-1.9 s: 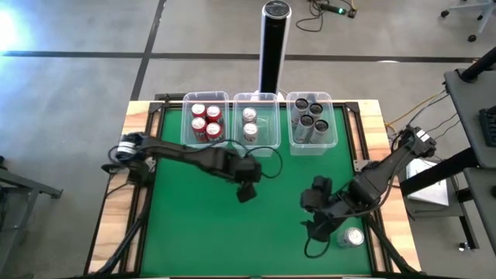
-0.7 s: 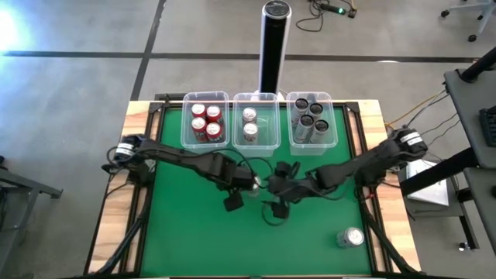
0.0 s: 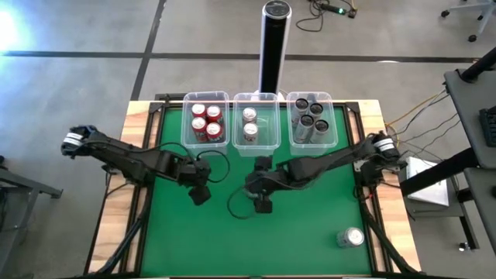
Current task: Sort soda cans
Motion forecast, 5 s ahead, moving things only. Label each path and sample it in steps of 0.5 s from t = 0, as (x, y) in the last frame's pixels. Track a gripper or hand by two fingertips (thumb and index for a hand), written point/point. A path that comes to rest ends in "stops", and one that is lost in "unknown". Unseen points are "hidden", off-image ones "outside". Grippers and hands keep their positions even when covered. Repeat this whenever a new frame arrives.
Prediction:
silver soda can: (252, 186) (252, 181) (252, 181) (253, 161) (264, 108) (265, 114) (265, 121) stops
left gripper: (198, 190)/(204, 172) (198, 190)/(204, 172) (208, 186)/(201, 163) (201, 154)/(194, 136) (196, 146)/(190, 125) (197, 144)/(189, 122) (197, 141)/(188, 121) (199, 141)/(190, 121) (201, 141)/(193, 122) (212, 140)/(203, 121) (231, 151)/(223, 131)
right gripper: (250, 195)/(251, 178) (250, 190)/(252, 174) (250, 189)/(252, 173) (251, 170)/(255, 153) (262, 116)/(267, 102) (262, 122)/(268, 108) (263, 128)/(268, 113) (263, 127)/(268, 110) (263, 125)/(266, 107) (268, 143)/(269, 122) (301, 205)/(302, 184)

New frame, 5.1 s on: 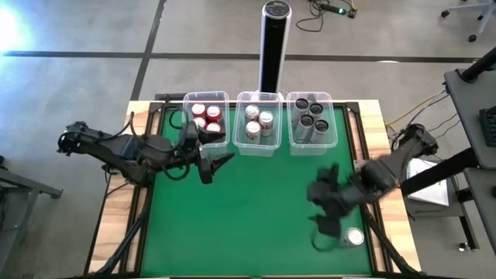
silver soda can: (350, 237) (350, 237) (350, 237) (350, 237) (350, 237) (342, 235) (315, 222) (276, 181) (258, 148) (262, 134) (264, 134)
left gripper: (235, 154)/(226, 134) (238, 182)/(233, 159) (250, 207)/(246, 182) (252, 209)/(247, 184) (250, 213)/(246, 189) (250, 211)/(245, 187) (249, 210)/(244, 186) (239, 214)/(236, 190) (229, 205)/(224, 185) (231, 196)/(223, 177) (230, 185)/(220, 166)
right gripper: (308, 219)/(309, 198) (337, 239)/(341, 217) (350, 250)/(354, 228) (346, 249)/(353, 228) (346, 248)/(352, 229) (338, 245)/(342, 226) (313, 231)/(316, 213) (276, 190)/(276, 172) (255, 155)/(258, 139) (260, 141)/(264, 126) (262, 141)/(266, 126)

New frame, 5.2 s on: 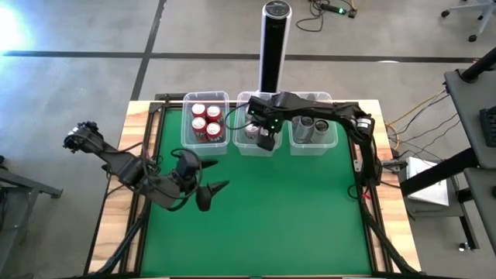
left gripper: (229, 181)/(219, 161) (228, 178)/(217, 158) (227, 172)/(215, 153) (226, 165)/(213, 147) (224, 162)/(210, 145) (213, 146)/(198, 131) (212, 141)/(204, 117) (209, 132)/(208, 100) (196, 142)/(201, 109) (185, 174)/(201, 140) (170, 174)/(184, 145)
right gripper: (262, 143)/(267, 128) (260, 118)/(266, 104) (261, 108)/(267, 95) (258, 106)/(264, 93) (260, 99)/(265, 87) (255, 120)/(257, 104) (259, 137)/(260, 118) (270, 143)/(273, 125) (285, 139)/(289, 128) (299, 149)/(301, 139) (326, 150)/(326, 140)
human hand: outside (290, 271)/(301, 248) (289, 261)/(300, 239) (285, 252)/(294, 230) (287, 262)/(297, 244) outside outside outside outside outside outside

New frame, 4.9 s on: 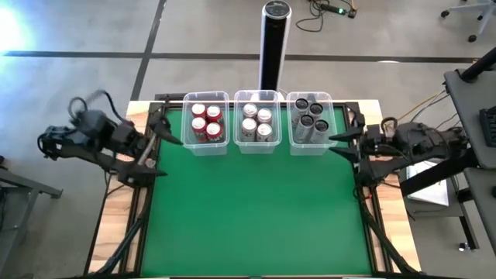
left gripper: (168, 174)/(183, 144) (176, 171)/(187, 149) (181, 177)/(192, 158) (179, 177)/(189, 158) (183, 182)/(193, 163) (192, 184)/(199, 165) (194, 185)/(200, 166) stops
right gripper: (328, 148)/(328, 138) (320, 157)/(320, 149) (319, 158)/(318, 150) (324, 162)/(323, 154) (325, 161)/(324, 154) (324, 165)/(324, 159) (318, 180)/(316, 175) (319, 186)/(317, 181) (318, 186)/(316, 180) stops

